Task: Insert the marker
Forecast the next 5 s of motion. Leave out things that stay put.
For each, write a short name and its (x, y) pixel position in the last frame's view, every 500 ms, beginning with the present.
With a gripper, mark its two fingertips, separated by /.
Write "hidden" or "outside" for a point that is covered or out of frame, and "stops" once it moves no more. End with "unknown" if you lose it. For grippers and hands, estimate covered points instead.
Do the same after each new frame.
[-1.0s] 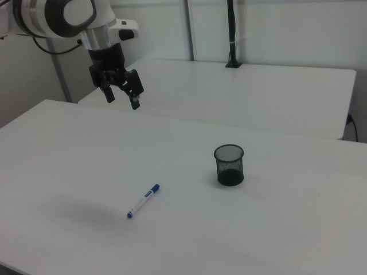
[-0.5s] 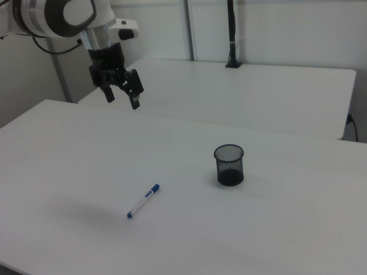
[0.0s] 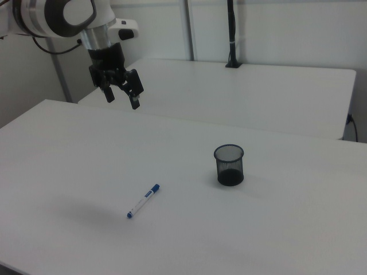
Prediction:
blue and white marker: (143, 201) (143, 201) (143, 201) (143, 201) (143, 201) (144, 201) (145, 202) (148, 195) (155, 178) (183, 154) (215, 129)
gripper: (136, 107)/(113, 101) (136, 106)/(113, 101) (138, 106)/(113, 101) (158, 131)/(130, 129) (168, 166)/(143, 162) (165, 182)/(144, 176) (160, 190)/(152, 187) (160, 192)/(155, 190) (166, 176)/(162, 174) (197, 124)/(193, 123) (227, 111)/(223, 109)

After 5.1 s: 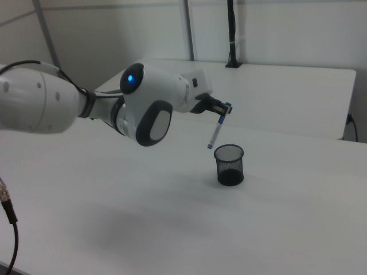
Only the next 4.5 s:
blue and white marker: (219, 126) (225, 133) (232, 141) (233, 151) (229, 159) stops
gripper: (230, 110)/(226, 108) (243, 107)/(239, 104) (247, 121)/(243, 119) (248, 129)/(236, 125) (241, 118)/(219, 109) (195, 108)/(171, 98) (140, 115)/(119, 100) (141, 114)/(119, 107) (152, 108)/(129, 104) unknown

